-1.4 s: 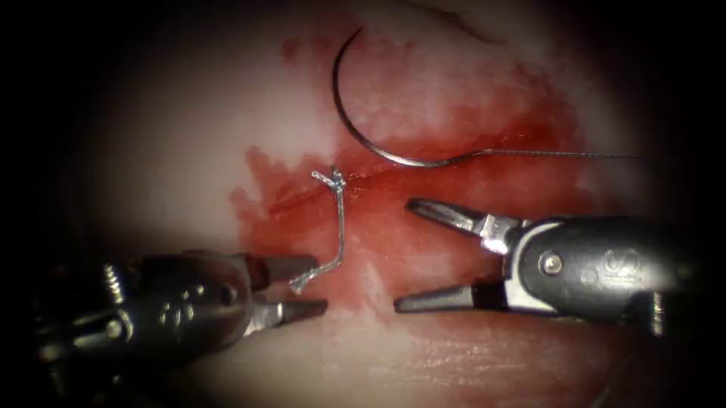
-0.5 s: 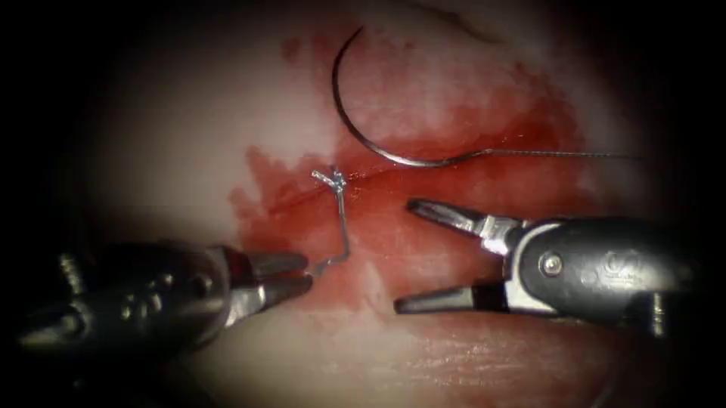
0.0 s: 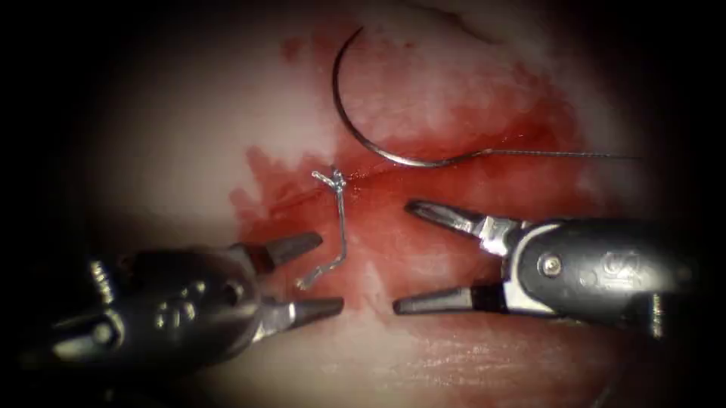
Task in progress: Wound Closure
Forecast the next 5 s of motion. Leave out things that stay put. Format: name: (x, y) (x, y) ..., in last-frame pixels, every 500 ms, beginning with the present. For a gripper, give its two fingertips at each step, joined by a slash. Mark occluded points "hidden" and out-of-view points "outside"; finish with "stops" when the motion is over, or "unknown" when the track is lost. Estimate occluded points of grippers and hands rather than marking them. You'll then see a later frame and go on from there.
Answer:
short suture tail piece: (329, 261) (333, 261) (337, 262) (340, 263) (333, 262) (330, 261) (330, 261) (331, 261) (331, 261) (331, 261) (319, 247)
left gripper: (321, 239)/(344, 304) (325, 253)/(342, 303) (329, 266)/(341, 301) (334, 280)/(339, 300) (318, 267)/(324, 288) (308, 207)/(318, 261) (331, 207)/(335, 276) (362, 233)/(355, 306) (345, 237)/(338, 305) (347, 245)/(339, 308) (329, 231)/(324, 272)

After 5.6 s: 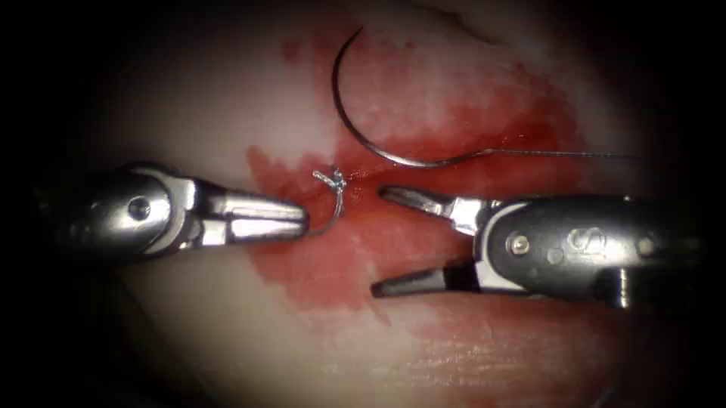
short suture tail piece: (304, 230) (302, 215) (302, 213) (302, 215) (301, 218) (292, 223) (239, 137) (197, 69) stops
left gripper: (307, 214)/(306, 229) (307, 205)/(305, 220) (311, 206)/(309, 220) (312, 209)/(310, 225) (311, 211)/(308, 230) (302, 216)/(299, 235) (251, 128)/(250, 143) (211, 56)/(211, 76) (192, 49)/(197, 96) (158, 24)/(163, 78) (286, 59)/(271, 112)
right gripper: (379, 192)/(372, 290) (317, 175)/(314, 270) (263, 162)/(261, 254) (244, 157)/(244, 245) (235, 157)/(238, 235) (248, 186)/(251, 209) (326, 220)/(324, 288) (394, 249)/(389, 353) (433, 249)/(425, 354) (497, 235)/(486, 341) (508, 254)/(499, 363)

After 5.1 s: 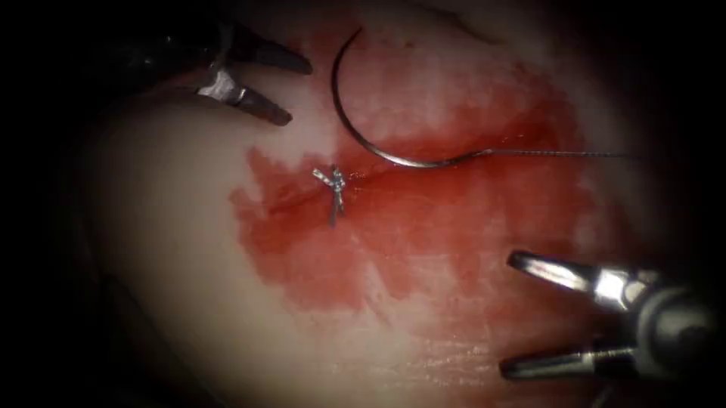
curved suture needle with thread: (380, 119) (380, 105) (380, 91) (380, 77) (374, 142) (371, 180) (369, 200) (379, 206) (399, 194) (386, 204) (363, 234)
left gripper: (311, 68)/(290, 119) (318, 71)/(301, 110) (326, 73)/(311, 101) (334, 76)/(321, 92) (333, 147)/(322, 166) (332, 190)/(322, 210) (332, 207)/(322, 226) (339, 199)/(331, 224) (341, 166)/(336, 209) (314, 123)/(318, 201) (340, 154)/(339, 227)
right gripper: (508, 258)/(500, 368) (503, 257)/(495, 366) (498, 256)/(490, 365) (493, 255)/(485, 363) (502, 225)/(487, 334) (499, 176)/(479, 275) (469, 158)/(455, 221) (446, 182)/(442, 205) (469, 171)/(466, 195) (459, 188)/(458, 214) (432, 223)/(434, 252)

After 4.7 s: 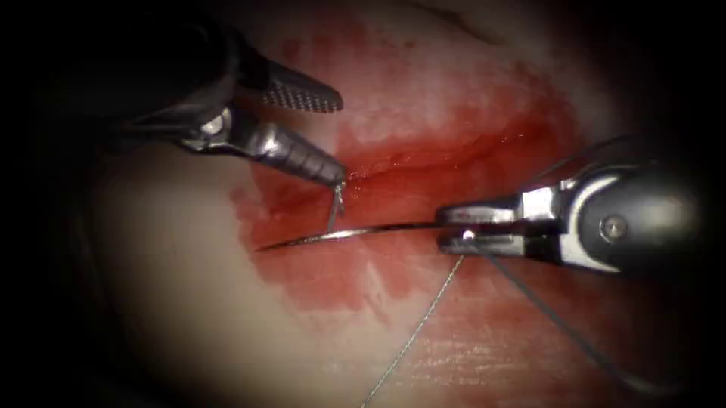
curved suture needle with thread: (365, 232) (361, 236) (340, 245) (329, 233) (341, 237) (380, 249) (425, 250) (444, 223) stops
left gripper: (341, 104)/(345, 178) (339, 187)/(336, 260) (331, 189)/(329, 260) (313, 211)/(309, 238) (320, 228)/(315, 243) (361, 245)/(358, 260) (412, 252)/(411, 267) (438, 228)/(439, 242) stops
right gripper: (437, 215)/(438, 243) (429, 229)/(432, 258) (405, 239)/(411, 269) (393, 236)/(400, 268) (392, 206)/(414, 317) (451, 160)/(451, 283) (508, 118)/(486, 243) (515, 116)/(485, 234) (498, 102)/(461, 210) (471, 110)/(443, 186) (443, 117)/(425, 163)

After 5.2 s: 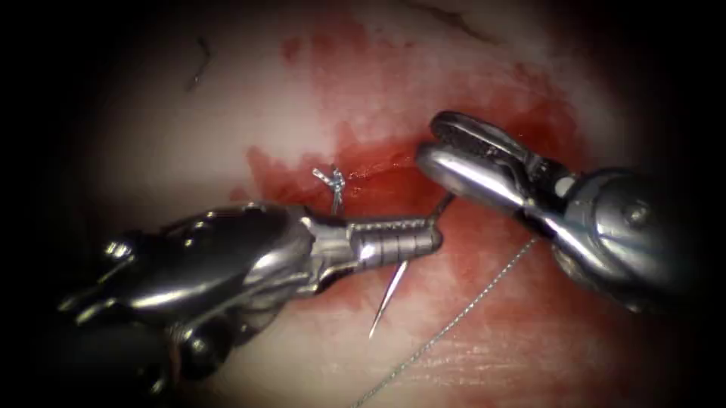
curved suture needle with thread: (445, 224) (489, 180) (514, 135) (508, 91) (472, 88) (448, 88) (433, 92) (426, 100) (417, 114) (413, 126) (410, 148)
left gripper: (439, 226)/(440, 241) (414, 193)/(430, 247) (413, 185)/(434, 261) (446, 213)/(459, 287) (448, 216)/(463, 288) (434, 216)/(449, 285) (427, 216)/(443, 284) (426, 217)/(442, 284) stops
right gripper: (432, 120)/(417, 154) (468, 79)/(458, 114) (484, 42)/(478, 77) (473, 12)/(468, 44) (429, 17)/(423, 50) (403, 19)/(399, 51) (389, 23)/(385, 53) (382, 30)/(378, 61) (374, 49)/(370, 78) (369, 64)/(366, 92) (363, 96)/(362, 123)

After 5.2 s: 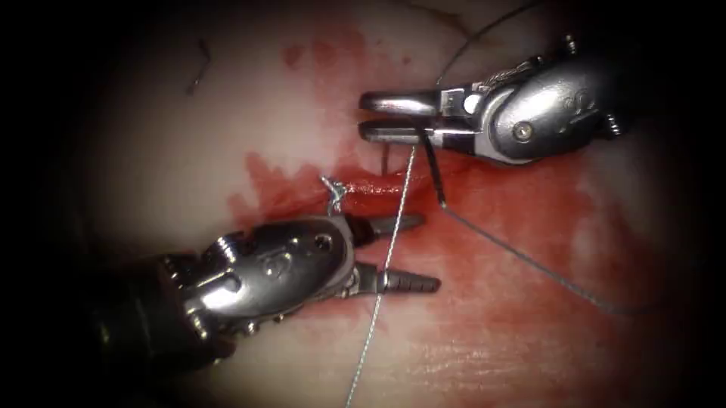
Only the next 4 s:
curved suture needle with thread: (410, 151) (427, 120) (405, 109) (384, 97) (367, 93) (364, 113) (361, 134) (383, 192) (402, 207)
suture knot: (336, 192) (353, 206) (349, 206) (346, 206) (342, 209) (340, 220) (338, 231) (340, 234) (344, 218)
left gripper: (423, 220)/(440, 284) (428, 236)/(444, 297) (426, 237)/(442, 297) (424, 237)/(440, 298) (423, 238)/(439, 298) (423, 240)/(438, 301) (423, 243)/(438, 303) (422, 244)/(438, 303) (427, 253)/(439, 317)
right gripper: (360, 102)/(360, 130) (378, 60)/(377, 90) (358, 48)/(358, 74) (338, 35)/(339, 59) (321, 30)/(322, 51) (315, 56)/(316, 76) (309, 82)/(311, 101) (334, 146)/(338, 166) (367, 152)/(383, 199)

